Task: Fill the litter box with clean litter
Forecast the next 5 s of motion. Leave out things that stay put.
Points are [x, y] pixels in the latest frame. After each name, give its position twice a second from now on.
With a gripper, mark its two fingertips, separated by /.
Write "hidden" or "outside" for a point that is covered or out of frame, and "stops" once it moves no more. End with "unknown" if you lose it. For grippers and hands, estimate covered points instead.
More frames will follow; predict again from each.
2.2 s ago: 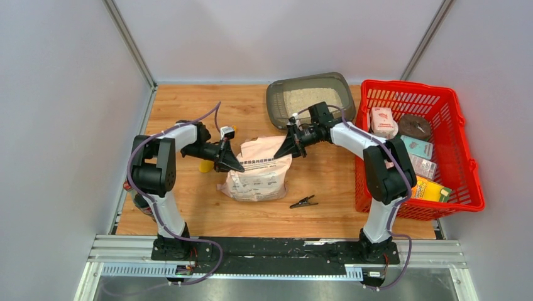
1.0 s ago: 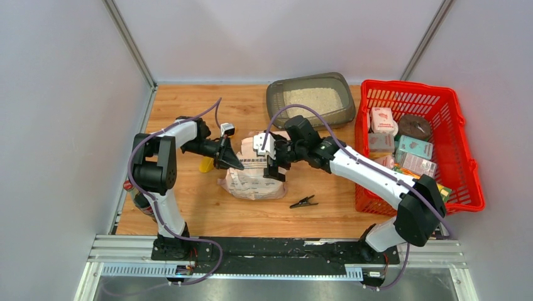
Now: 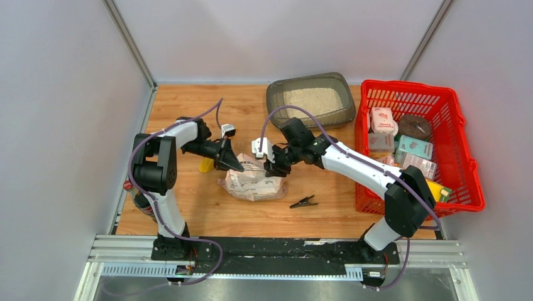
pink litter bag: [254, 178] [256, 175] [260, 164] [260, 164] [259, 166] [258, 168] [257, 165] [259, 159] [263, 162] stops
robot's left gripper: [243, 170]/[243, 170] [246, 162]/[246, 162] [247, 161]/[247, 161] [248, 165]/[248, 165] [248, 168]/[248, 168] [248, 170]/[248, 170] [246, 169]/[246, 169] [241, 153]/[241, 153] [230, 140]/[232, 141] [239, 154]/[239, 175] [252, 151]/[249, 170]
robot's right gripper: [267, 175]/[267, 169] [276, 163]/[276, 162] [272, 168]/[271, 149] [253, 170]/[250, 149] [251, 173]/[248, 163] [253, 174]/[249, 160] [252, 170]/[251, 166] [257, 160]/[257, 158] [261, 163]/[261, 161] stops

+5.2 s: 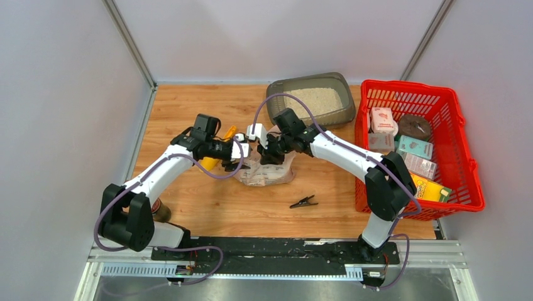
robot's left gripper: [252, 151]/[250, 167] [252, 163]/[252, 163] [248, 165]/[248, 165] [245, 159]/[245, 159] [239, 158]/[239, 158] [240, 158]/[240, 158] [240, 159]/[240, 159] [239, 163]/[239, 163] [239, 160]/[239, 160] [237, 162]/[238, 165] [244, 162]/[245, 169]
robot's right gripper: [262, 162]/[262, 162] [264, 162]/[264, 161] [279, 161]/[279, 157] [287, 161]/[287, 158] [301, 160]/[306, 140] [278, 168]/[280, 145] [282, 158]/[282, 157] [279, 162]/[280, 147] [248, 170]/[245, 150] [245, 168]/[245, 165] [247, 168]/[247, 165]

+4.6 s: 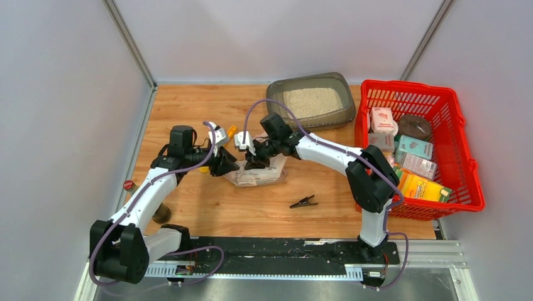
pink litter bag: [261, 164] [261, 163] [262, 162] [263, 161] [267, 161] [269, 161] stops
robot's left gripper: [237, 161]/[239, 167] [245, 164]/[245, 167] [247, 161]/[247, 161] [251, 158]/[251, 158] [259, 155]/[259, 155] [260, 155]/[260, 155] [250, 141]/[255, 149] [274, 179]/[275, 195] [301, 187]/[305, 202] [307, 192]/[310, 205] [308, 196]/[310, 203]
robot's right gripper: [246, 168]/[246, 165] [247, 168]/[247, 166] [266, 165]/[265, 155] [271, 159]/[271, 158] [272, 161]/[272, 148] [266, 159]/[266, 154] [267, 159]/[267, 158] stops

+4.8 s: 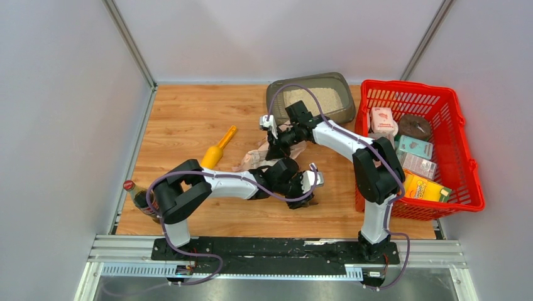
black spring clip: [304, 202] [304, 203] [287, 195] [236, 170] [237, 159] [247, 156] [251, 156] [252, 156] [254, 156] [258, 156] [261, 156]
robot's left gripper: [307, 195]/[309, 206] [309, 200]/[309, 202] [292, 190]/[292, 193] [237, 165]/[237, 168] [240, 154]/[241, 157] [250, 153]/[251, 155] [256, 153]/[256, 155] [257, 153]/[257, 155] [258, 153]/[258, 155] [265, 153]/[265, 156] [267, 153]/[267, 155]
robot's right gripper: [266, 159]/[266, 158] [266, 159]/[266, 158] [266, 159]/[266, 158] [266, 159]/[266, 158] [266, 160]/[266, 159] [265, 160]/[265, 160] [266, 164]/[266, 155] [278, 167]/[279, 153] [283, 156]/[283, 154] stops

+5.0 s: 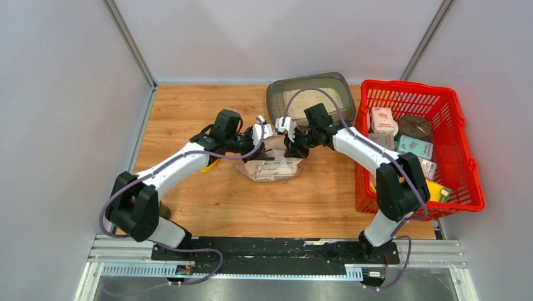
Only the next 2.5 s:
robot's left gripper: [267, 153]/[267, 155] [270, 152]/[271, 154] [270, 152]/[271, 156] [263, 151]/[267, 163] [257, 133]/[263, 148] [219, 106]/[233, 118]
robot's right gripper: [284, 156]/[284, 156] [284, 157]/[284, 156] [284, 157]/[284, 157] [283, 160]/[284, 153] [284, 149]/[290, 127] [306, 102]/[331, 88]

